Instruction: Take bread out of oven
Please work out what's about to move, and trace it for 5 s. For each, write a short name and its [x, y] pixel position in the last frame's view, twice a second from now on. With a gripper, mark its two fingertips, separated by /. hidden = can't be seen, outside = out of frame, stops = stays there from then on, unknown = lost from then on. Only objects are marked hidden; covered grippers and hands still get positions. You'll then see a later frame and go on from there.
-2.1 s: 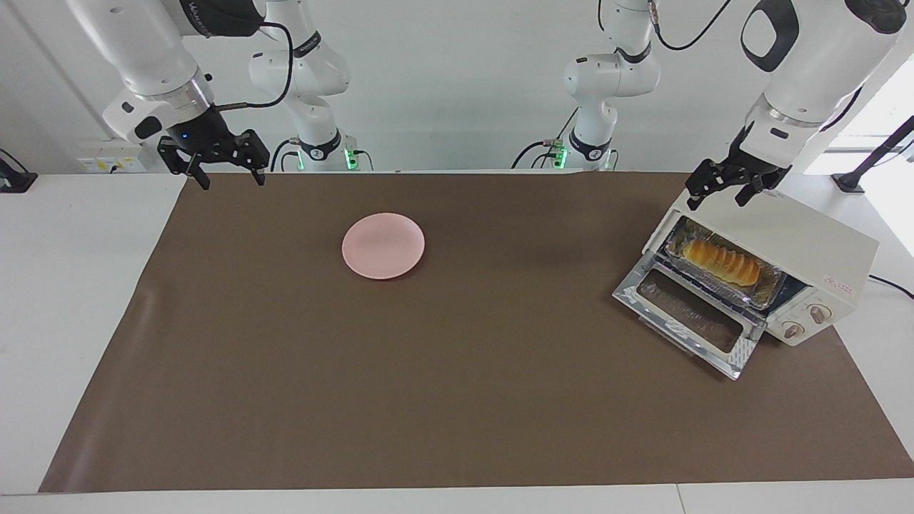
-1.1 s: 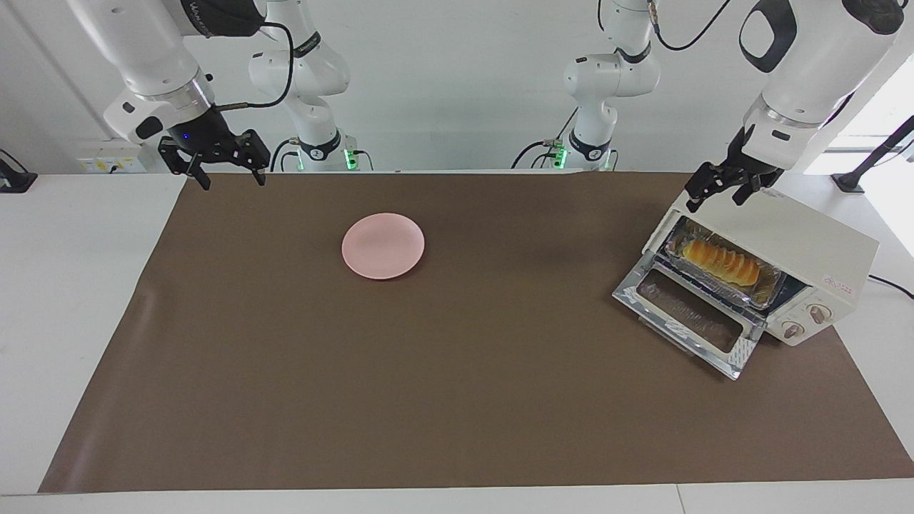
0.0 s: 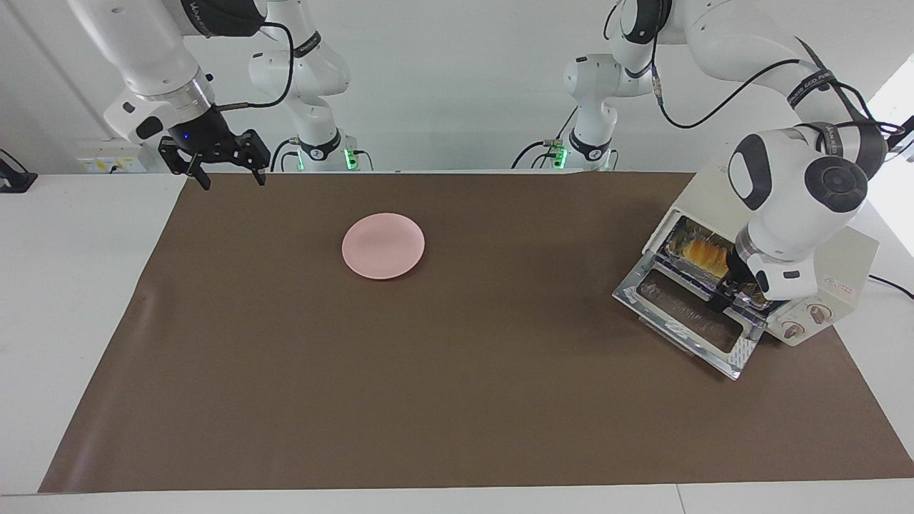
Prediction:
foil tray: [720, 266] [720, 266] [719, 268] [714, 277] [680, 292] [548, 286] [504, 287] stops
golden ridged bread loaf: [721, 261] [721, 261] [720, 264] [712, 275] [679, 295] [546, 291] [502, 290] stops
robot's left gripper: [714, 307]/[737, 274] [697, 311]/[717, 279] [694, 310]/[711, 282] [698, 296]/[699, 295] [654, 311]/[654, 311] [512, 292]/[512, 292] [471, 290]/[472, 290] [463, 287]/[470, 287] [514, 292]/[553, 277] [667, 239]/[707, 222] [699, 187]/[741, 176]
robot's right gripper: [210, 185]/[261, 182] [210, 185]/[261, 182] [210, 185]/[261, 182] [210, 185]/[261, 182] [210, 185]/[261, 182] [210, 185]/[261, 182] [209, 185]/[260, 182] [210, 185]/[261, 181] [215, 183]/[266, 179] [275, 204]/[325, 196] [367, 248]/[411, 242]

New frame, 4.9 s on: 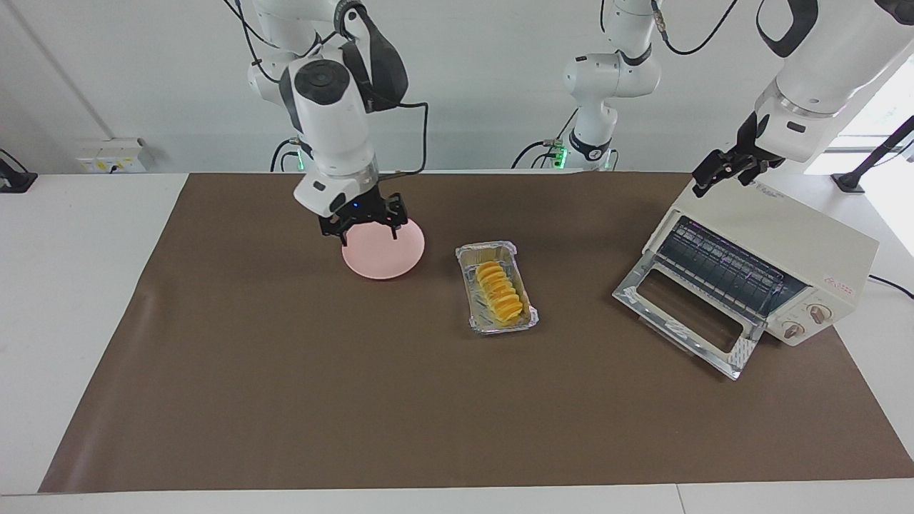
foil tray: [497, 287] [497, 287] [497, 287] [496, 288] [484, 289] [451, 292] [369, 317] [343, 333] stops
golden ridged bread loaf: [498, 290] [498, 290] [498, 290] [498, 291] [487, 293] [456, 298] [378, 321] [353, 337] stops
robot's right gripper: [347, 242]/[392, 236] [435, 277]/[475, 275] [443, 302]/[481, 299] [459, 310]/[473, 309] [465, 309]/[466, 309] [415, 312]/[416, 312] [334, 341]/[335, 341] [313, 353]/[314, 353] [297, 341]/[327, 339] [306, 333]/[349, 331] [330, 335]/[372, 335]

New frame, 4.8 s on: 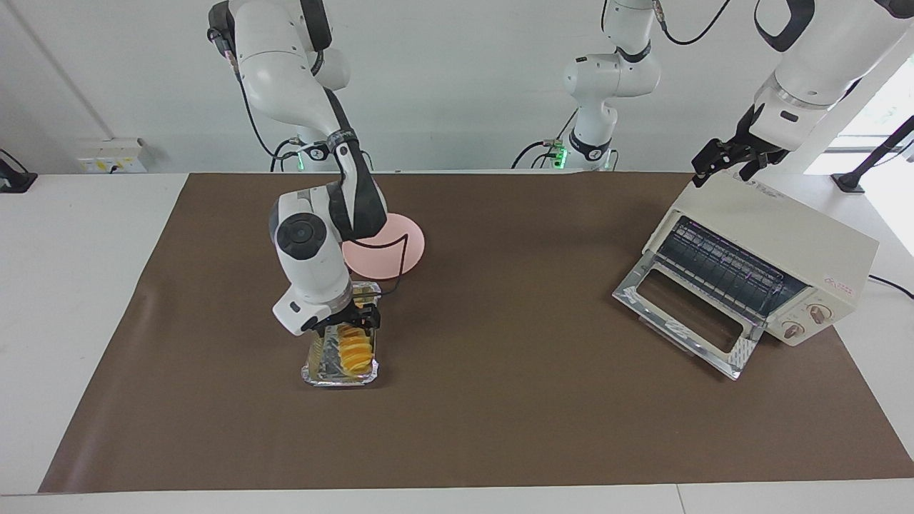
golden ridged bread loaf: [354, 337] [354, 337] [352, 336] [348, 333] [343, 311] [364, 248] [373, 245] [380, 243] stops
robot's right gripper: [324, 334]/[366, 333] [328, 337]/[369, 336] [341, 343]/[363, 342] [338, 338]/[347, 338] [336, 313]/[345, 313] [359, 249]/[368, 249] [372, 240]/[380, 240] [379, 244]/[386, 244] [374, 243]/[395, 244] [365, 232]/[402, 235] [275, 231]/[323, 228]

